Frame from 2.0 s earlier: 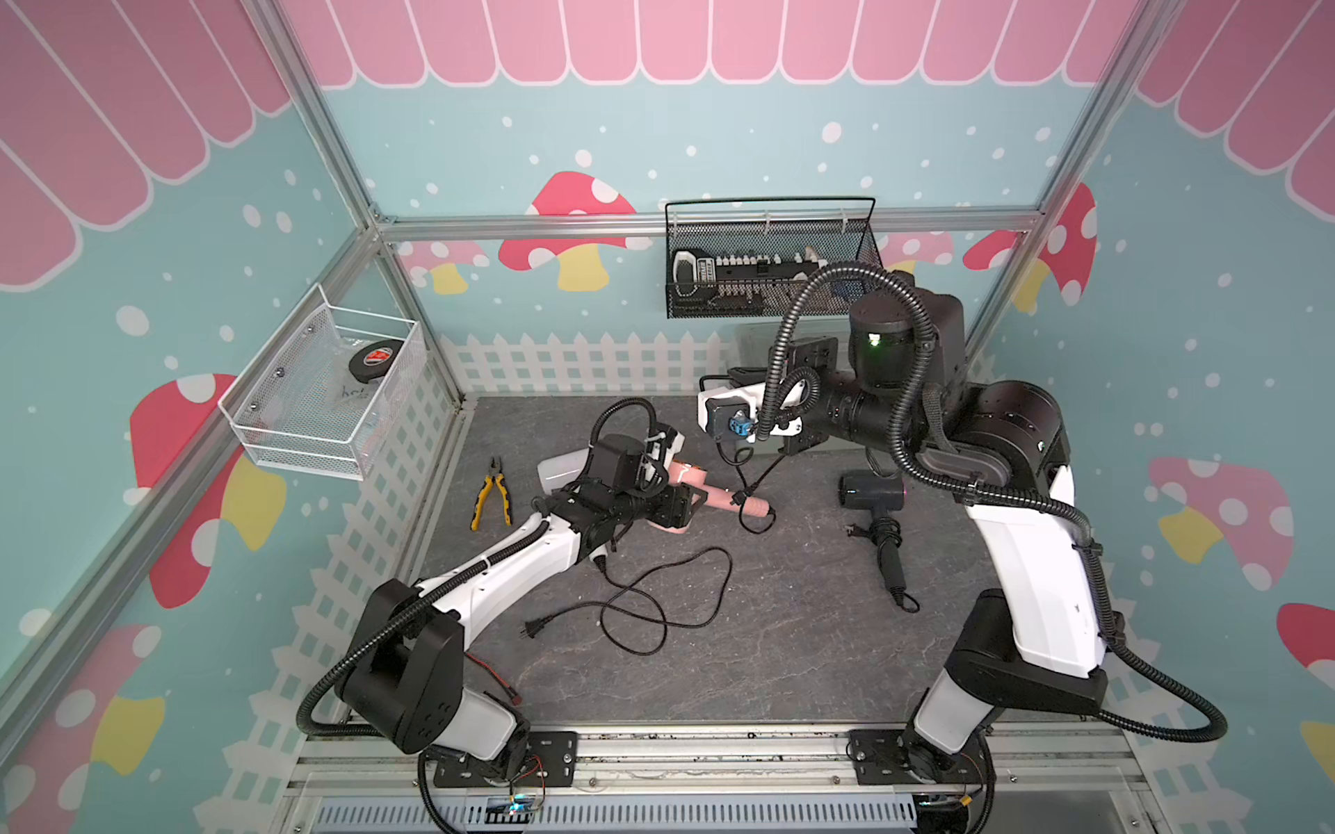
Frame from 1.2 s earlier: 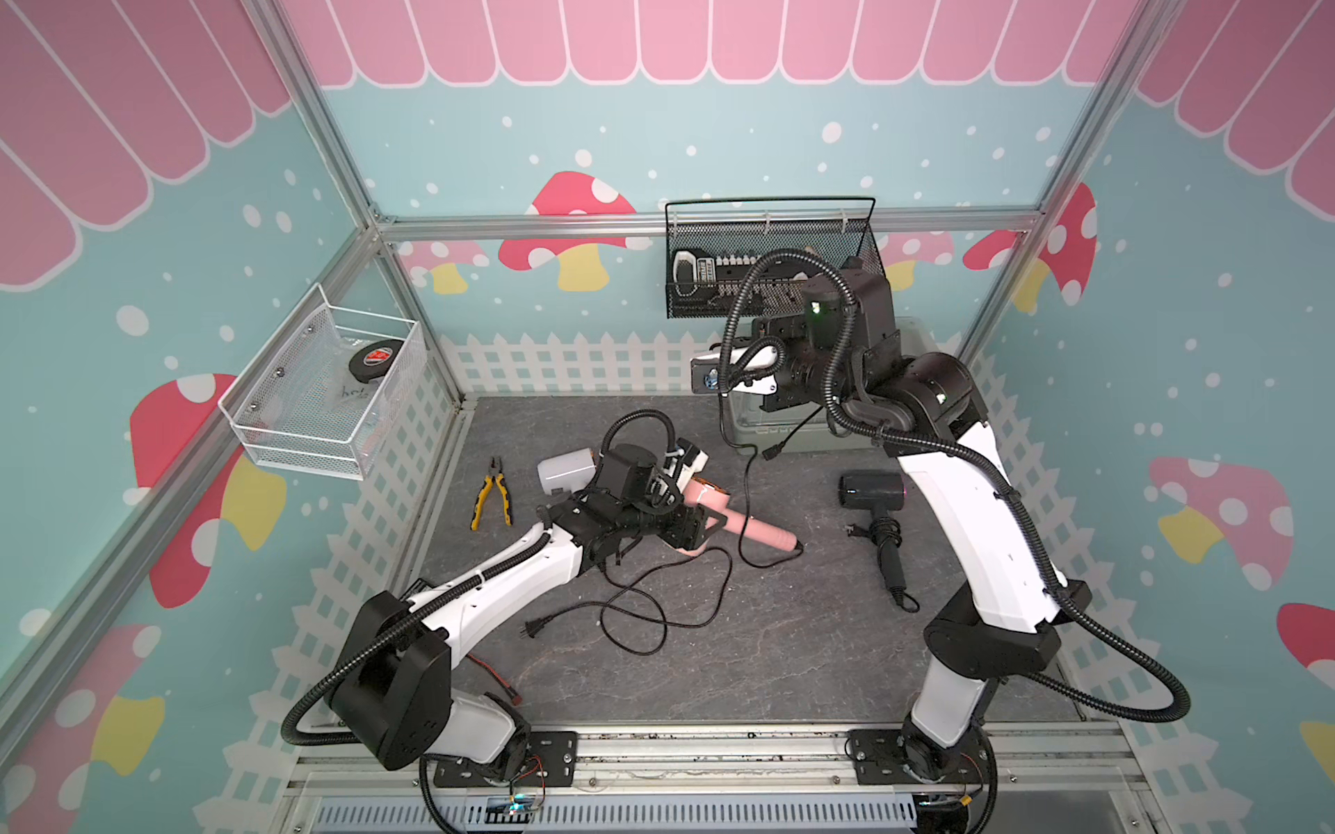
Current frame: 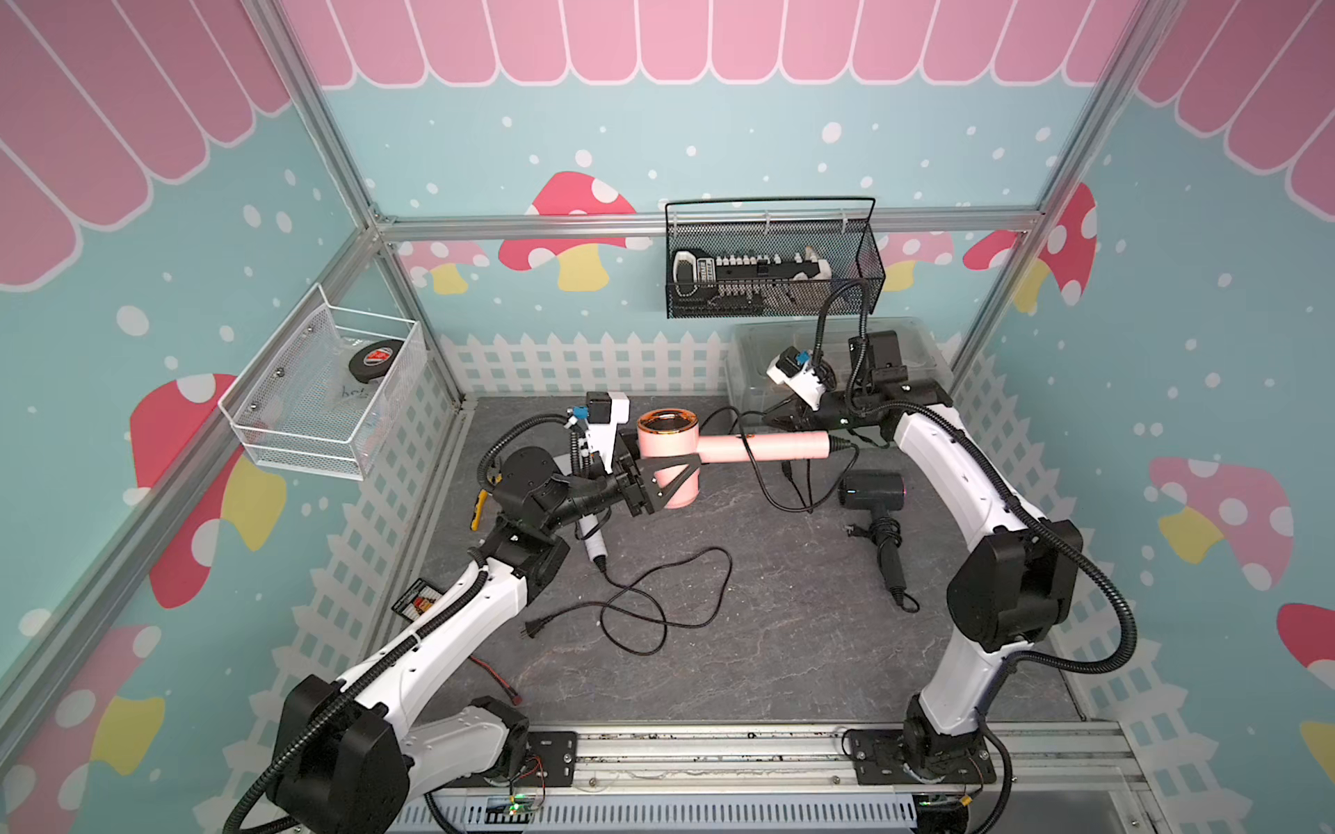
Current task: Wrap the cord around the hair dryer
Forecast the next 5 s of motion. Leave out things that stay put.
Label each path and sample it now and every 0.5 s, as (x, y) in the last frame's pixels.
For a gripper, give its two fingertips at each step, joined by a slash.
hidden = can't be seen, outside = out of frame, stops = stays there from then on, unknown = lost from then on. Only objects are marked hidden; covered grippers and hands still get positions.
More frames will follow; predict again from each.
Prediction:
pink hair dryer: (705, 455) (667, 416) (626, 389) (575, 378) (528, 373) (555, 388) (593, 412) (674, 480) (734, 532) (742, 489) (662, 423)
pink dryer's black cord: (774, 457) (743, 431) (705, 422) (662, 435) (646, 448) (698, 455) (746, 460) (756, 458) (792, 479) (789, 472) (737, 438)
robot's left gripper: (680, 436)/(697, 459) (635, 402)/(654, 415) (606, 388)/(627, 396) (540, 387)/(560, 381) (505, 383)/(522, 372) (509, 397)/(529, 383) (566, 412)/(598, 404) (646, 469)/(680, 477) (708, 513)/(730, 532) (720, 467)/(727, 493) (632, 397)/(649, 410)
robot's right gripper: (765, 420)/(765, 418) (758, 447)/(758, 446) (747, 486)/(748, 484) (747, 522)/(748, 520) (743, 548)/(743, 547) (752, 531)/(752, 529) (781, 471)/(781, 469) (761, 387)/(761, 384) (762, 366)/(762, 364) (764, 421)/(765, 419) (766, 460)/(767, 459)

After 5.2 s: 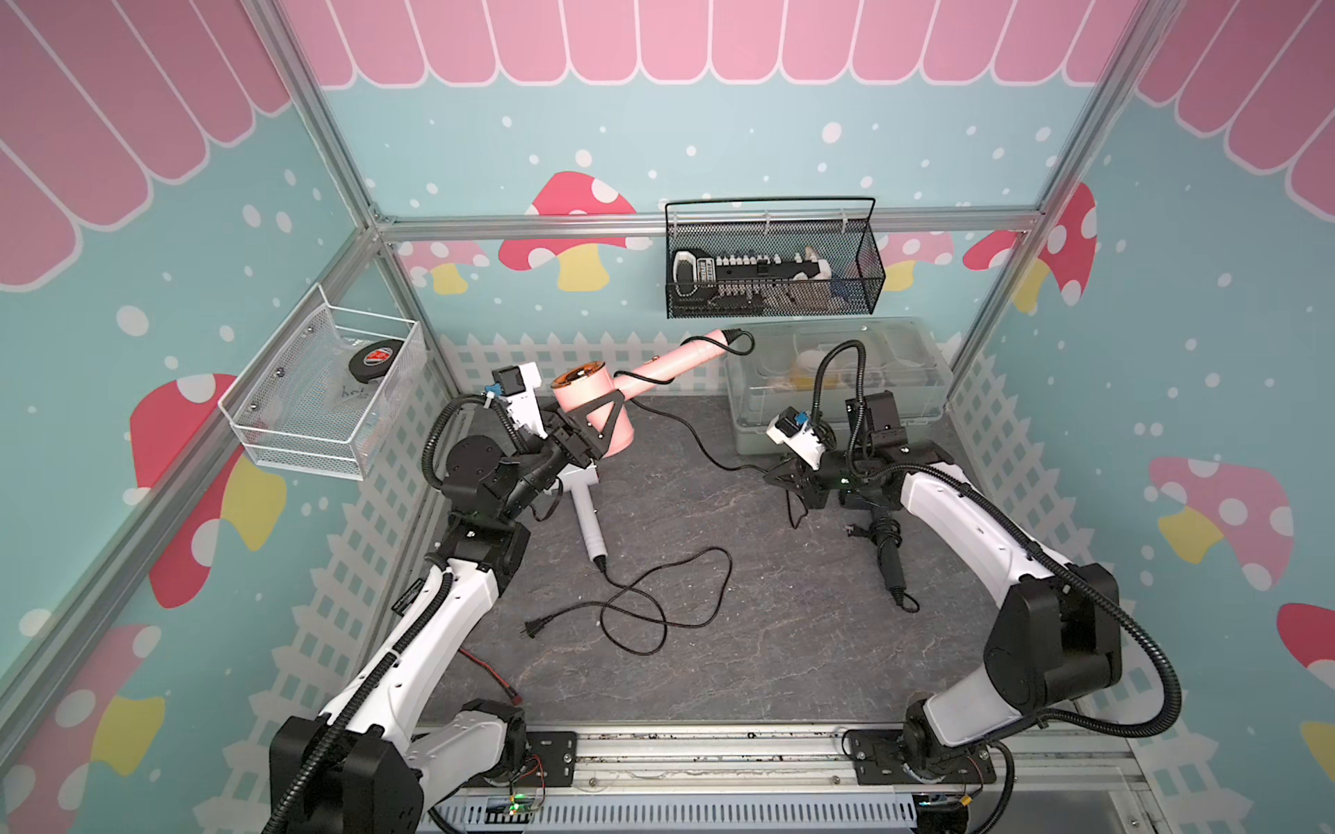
pink hair dryer: (622, 392) (565, 390) (561, 404) (625, 439) (689, 473) (735, 486) (707, 419) (680, 366) (651, 333) (617, 331) (601, 364)
pink dryer's black cord: (711, 421) (665, 434) (674, 448) (717, 462) (760, 477) (793, 479) (778, 433) (758, 397) (742, 383) (719, 392) (707, 431)
robot's left gripper: (595, 392)/(619, 395) (537, 397)/(566, 388) (535, 412)/(569, 402) (615, 457)/(650, 462) (707, 509)/(727, 530) (704, 459)/(719, 479) (676, 406)/(693, 420) (651, 341)/(668, 357) (621, 323)/(641, 331) (599, 323)/(623, 324) (558, 362)/(597, 356)
robot's right gripper: (765, 478)/(766, 477) (746, 504)/(746, 503) (755, 501)/(756, 500) (786, 423)/(786, 421) (779, 400)/(780, 398) (774, 428)/(774, 427) (758, 445)/(758, 444) (753, 455)/(754, 453) (751, 471)/(752, 469) (751, 480)/(751, 479) (723, 519)/(723, 517)

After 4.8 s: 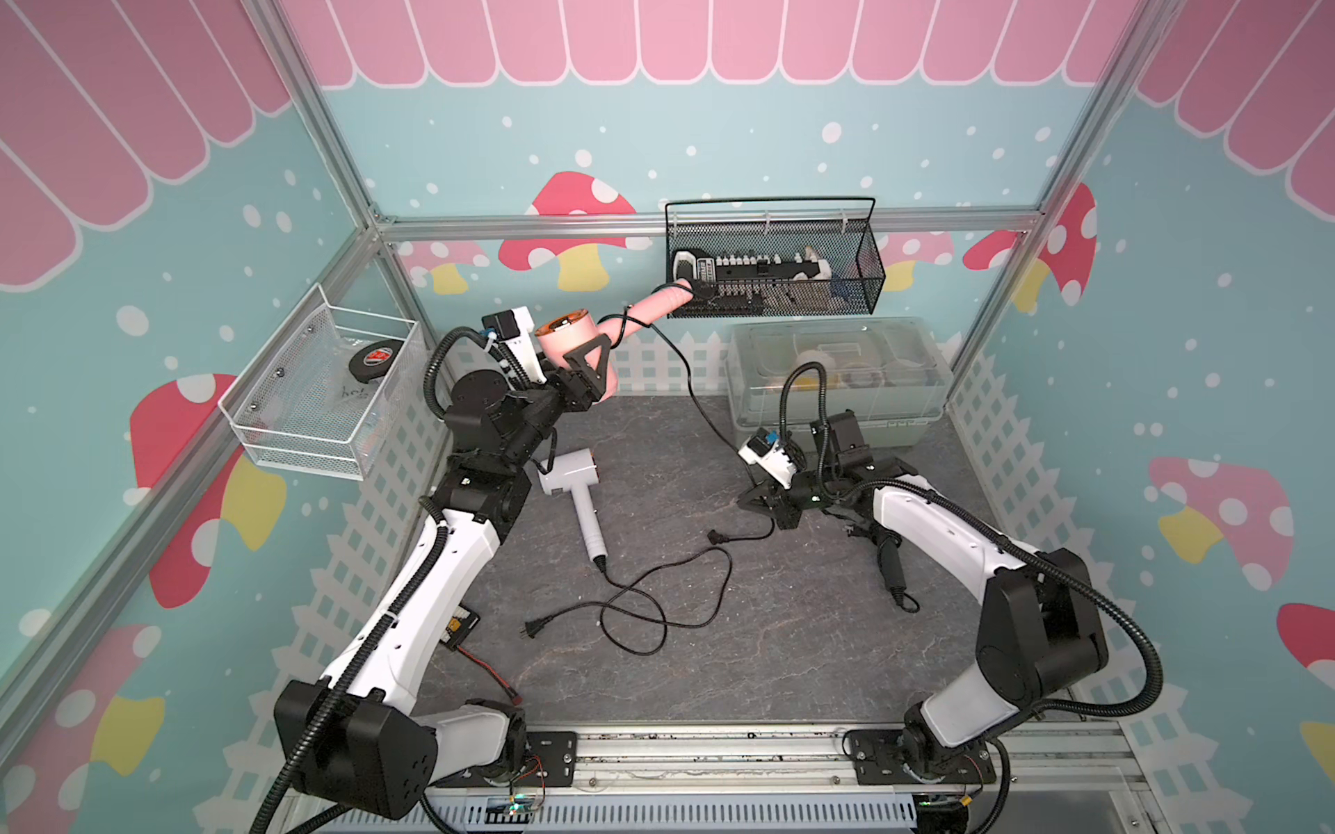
pink hair dryer: (597, 342) (607, 396) (646, 425) (684, 454) (711, 471) (686, 439) (662, 407) (641, 389) (653, 414) (700, 466) (724, 486)
pink dryer's black cord: (705, 411) (709, 461) (733, 466) (757, 471) (773, 471) (755, 451) (737, 430) (722, 415) (727, 426) (754, 462) (772, 484)
robot's left gripper: (570, 345)/(604, 340) (573, 395)/(612, 391) (654, 450)/(688, 462) (699, 490)/(720, 514) (682, 444)/(696, 462) (650, 400)/(659, 406) (640, 388)/(651, 388) (613, 383)/(637, 378) (620, 402)/(655, 404) (674, 452)/(707, 468) (703, 470)/(727, 492)
robot's right gripper: (739, 504)/(739, 503) (730, 499)/(730, 497) (760, 421)/(760, 419) (776, 404)/(776, 403) (766, 463)/(766, 462) (753, 478)/(753, 477) (740, 488)/(741, 487) (732, 497)/(733, 495) (754, 458)/(755, 456) (785, 422)/(786, 420) (768, 430)/(768, 428)

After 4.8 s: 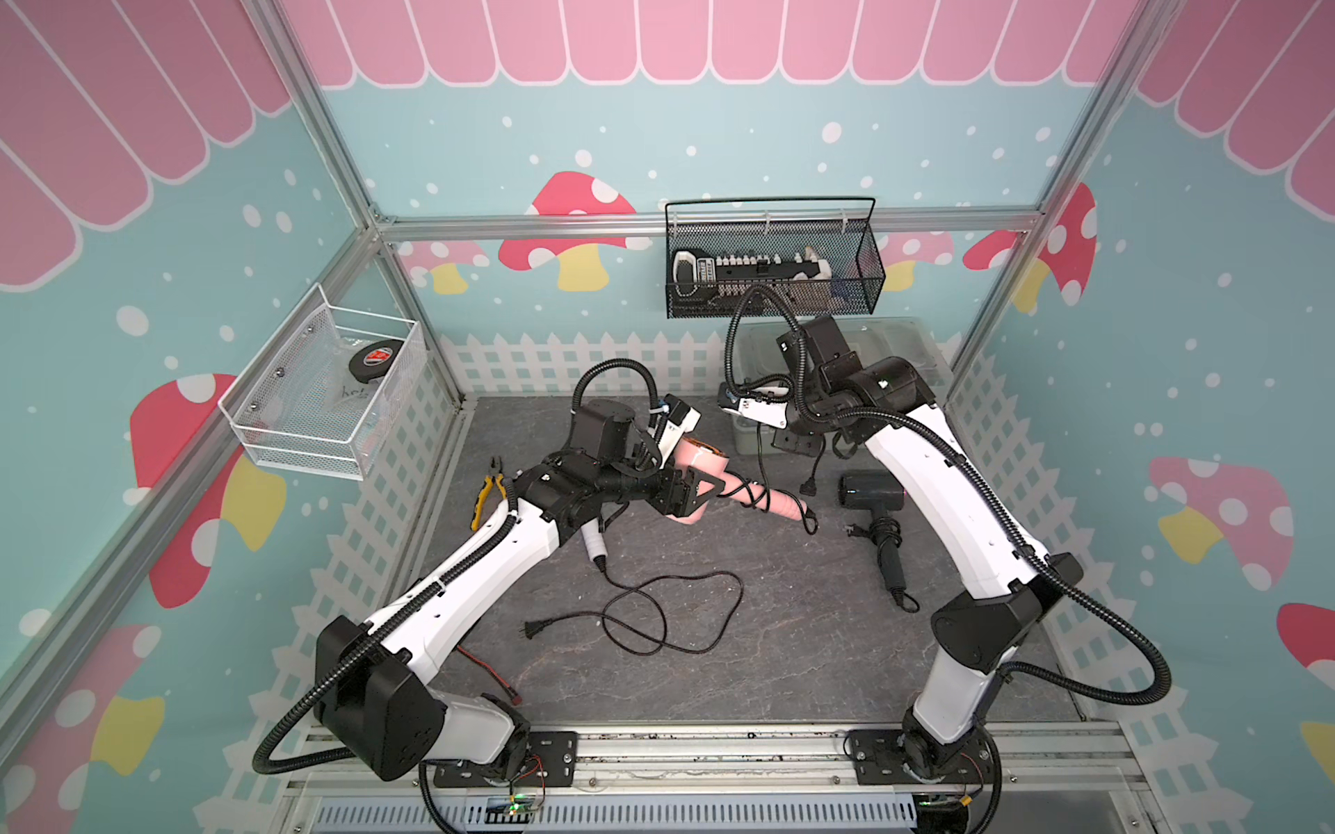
pink hair dryer: (720, 486) (730, 486) (701, 434) (690, 415) (684, 411) (679, 409) (677, 408) (674, 402) (671, 390) (667, 377) (680, 382)
pink dryer's black cord: (768, 482) (778, 488) (763, 450) (759, 421) (758, 415) (758, 411) (759, 410) (758, 403) (754, 388) (751, 373) (749, 377)
robot's left gripper: (693, 467)/(721, 486) (702, 464)/(723, 483) (676, 421)/(692, 431) (669, 401)/(681, 413) (661, 397)/(674, 408) (659, 396)/(672, 406) (657, 396)/(670, 406) (651, 393)/(664, 403) (644, 382)/(653, 386) (647, 376)/(651, 376) (665, 382)/(663, 380)
robot's right gripper: (778, 421)/(779, 419) (751, 450)/(751, 448) (744, 460)/(745, 457) (748, 466)/(750, 463) (758, 466)/(761, 460) (766, 475)/(772, 465) (772, 478)/(785, 459) (773, 466)/(774, 464) (762, 471)/(762, 470) (757, 443)/(758, 442) (736, 444)/(737, 443)

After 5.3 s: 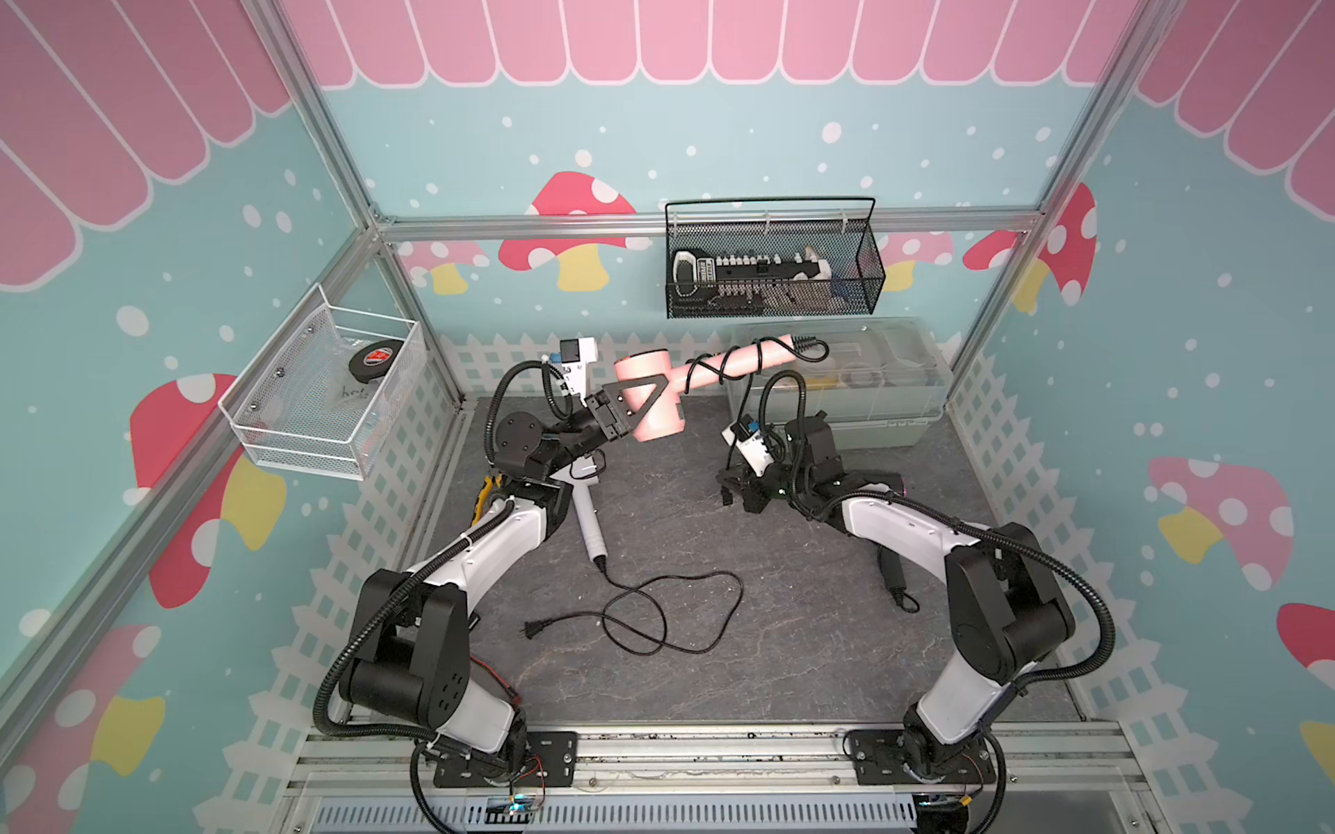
pink hair dryer: (682, 384) (655, 399) (660, 423) (689, 458) (713, 488) (719, 499) (723, 505) (722, 508) (713, 507) (696, 480) (692, 451)
pink dryer's black cord: (741, 388) (720, 407) (716, 432) (736, 467) (757, 496) (766, 507) (774, 517) (776, 529) (780, 553) (768, 528) (762, 494)
robot's left gripper: (665, 383)/(665, 381) (634, 386)/(653, 385) (623, 416)/(655, 417) (674, 454)/(706, 466) (687, 474)/(713, 492) (690, 481)/(713, 498) (697, 486)/(716, 499) (696, 489)/(714, 497) (690, 500)/(709, 503) (668, 468)/(688, 469) (661, 441)/(683, 443)
robot's right gripper: (718, 478)/(719, 477) (727, 511)/(728, 510) (730, 499)/(731, 498) (752, 462)/(752, 460) (744, 449)/(745, 447) (729, 482)/(731, 468) (739, 490)/(746, 455) (751, 492)/(763, 457) (748, 490)/(763, 457) (816, 444)/(849, 419) (801, 519)/(831, 505)

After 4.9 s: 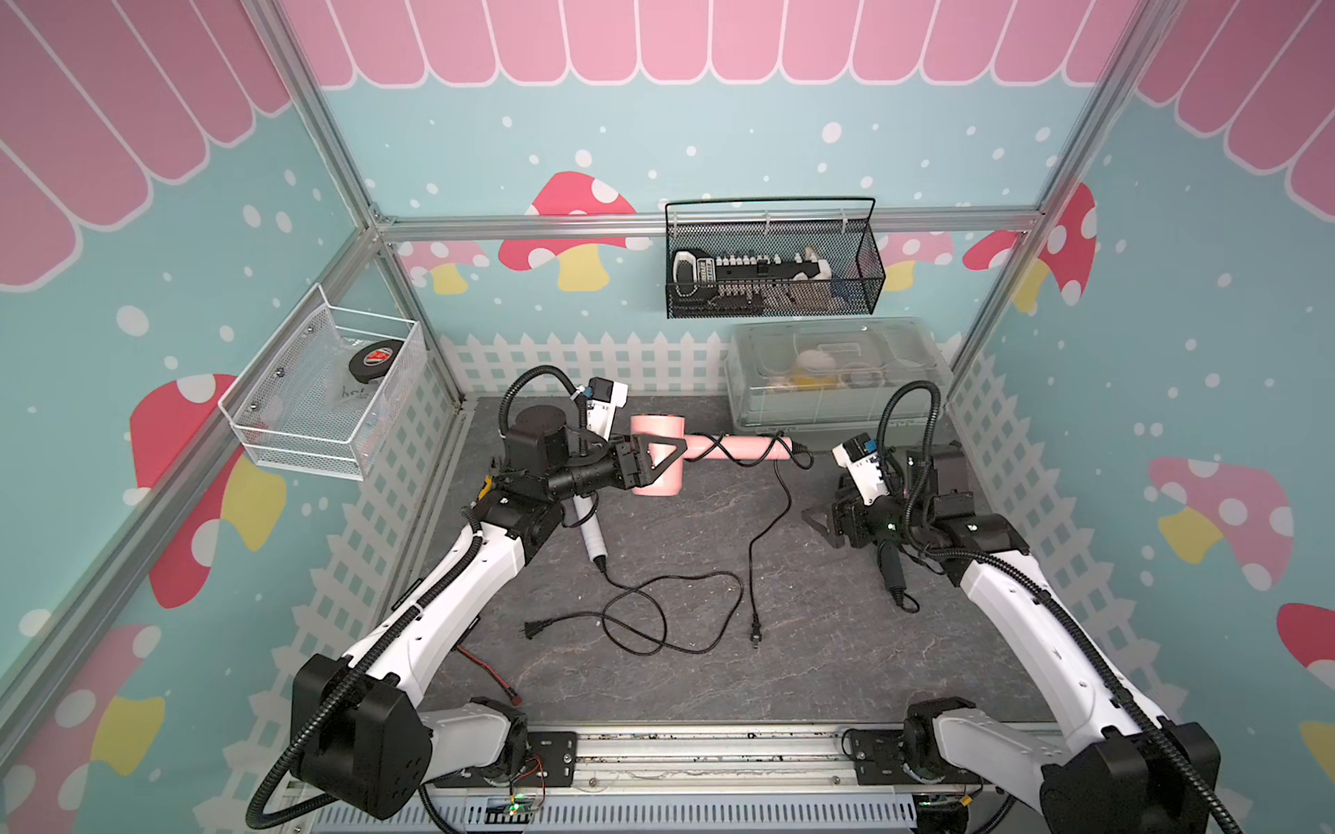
pink hair dryer: (693, 452) (690, 440) (689, 431) (688, 425) (677, 415) (674, 409) (667, 407) (665, 413) (634, 410) (615, 418) (647, 457)
pink dryer's black cord: (761, 496) (765, 480) (764, 465) (763, 455) (755, 436) (741, 423) (737, 419) (756, 416) (732, 407) (709, 408) (707, 442)
robot's left gripper: (662, 444)/(683, 446) (659, 430)/(682, 431) (658, 420)/(680, 420) (659, 417)/(681, 417) (646, 409)/(669, 408) (650, 407)/(672, 401) (644, 407)/(657, 398) (647, 420)/(651, 411) (613, 415)/(623, 406) (588, 420)/(609, 405) (625, 461)/(653, 452)
robot's right gripper: (804, 513)/(834, 497) (774, 539)/(802, 526) (752, 563)/(779, 551) (748, 557)/(767, 549) (744, 555)/(746, 554) (689, 561)/(690, 559) (718, 588)/(719, 586) (775, 535)/(776, 534) (799, 511)/(800, 510) (766, 508)/(766, 506) (747, 386)/(748, 384)

